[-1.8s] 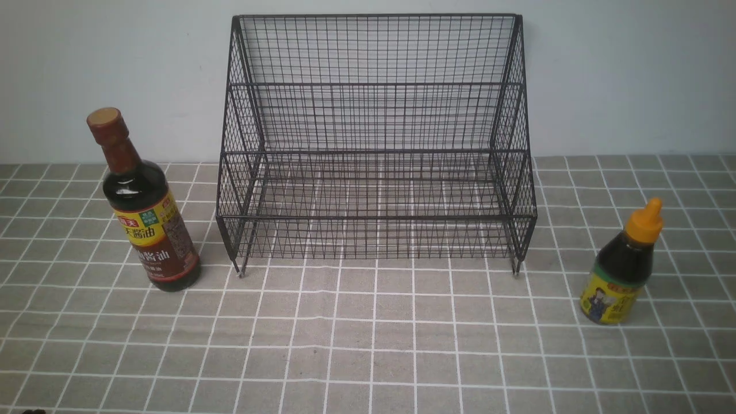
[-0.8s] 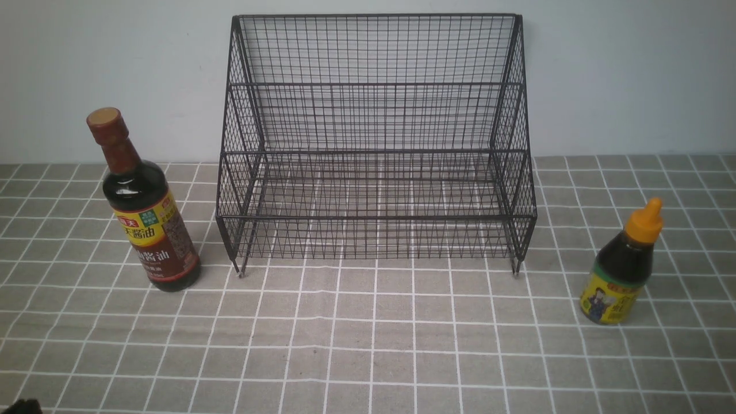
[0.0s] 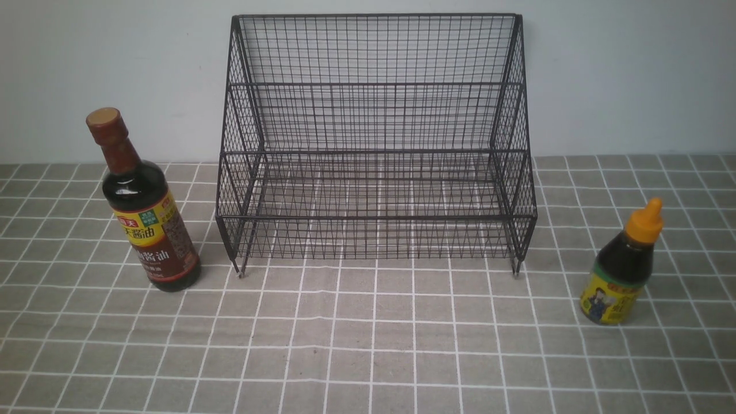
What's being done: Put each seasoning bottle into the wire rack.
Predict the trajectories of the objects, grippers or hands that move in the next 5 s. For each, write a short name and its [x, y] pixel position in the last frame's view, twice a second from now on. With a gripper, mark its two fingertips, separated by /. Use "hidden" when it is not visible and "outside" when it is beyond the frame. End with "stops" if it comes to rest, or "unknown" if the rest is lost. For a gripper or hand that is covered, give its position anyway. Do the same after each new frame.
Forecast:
tall soy sauce bottle with brown cap: [146, 205] [146, 205] [146, 205] [146, 205] [133, 189] [118, 129] [176, 54] [261, 50] [272, 95] [268, 112] [269, 116]
robot's left gripper: outside outside [33, 85]/[97, 83] [70, 112]/[129, 109] [98, 108]/[127, 109] outside outside outside outside [241, 17]/[264, 19] outside

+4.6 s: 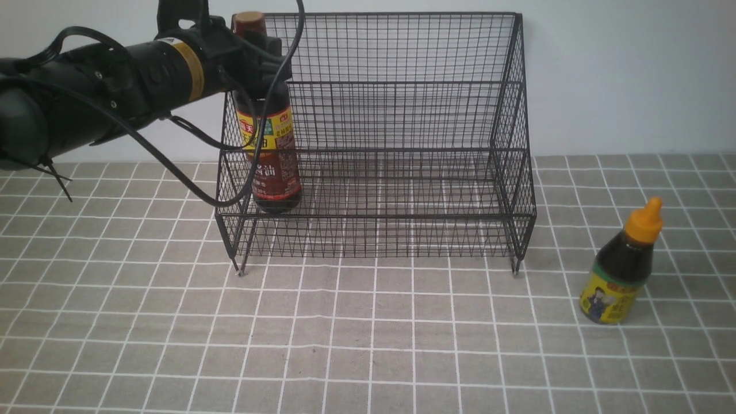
small sauce bottle with orange nozzle: [621, 263] [621, 263] [621, 263] [621, 263] [621, 263] [621, 263] [613, 216] [603, 157] [566, 114] [481, 155] [476, 175]
robot's left gripper: [241, 18]/[267, 20] outside outside outside outside outside outside outside outside outside outside
robot's right gripper: outside outside outside outside outside outside [642, 214]/[692, 208] [631, 226]/[660, 223] [554, 51]/[584, 39] [470, 121]/[494, 111] [457, 163]/[491, 150]

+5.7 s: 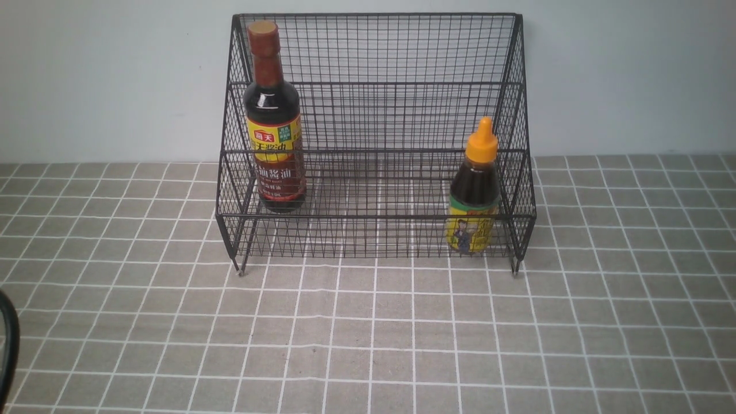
robot's left gripper: outside outside [14, 401]/[14, 401] outside outside outside outside stops

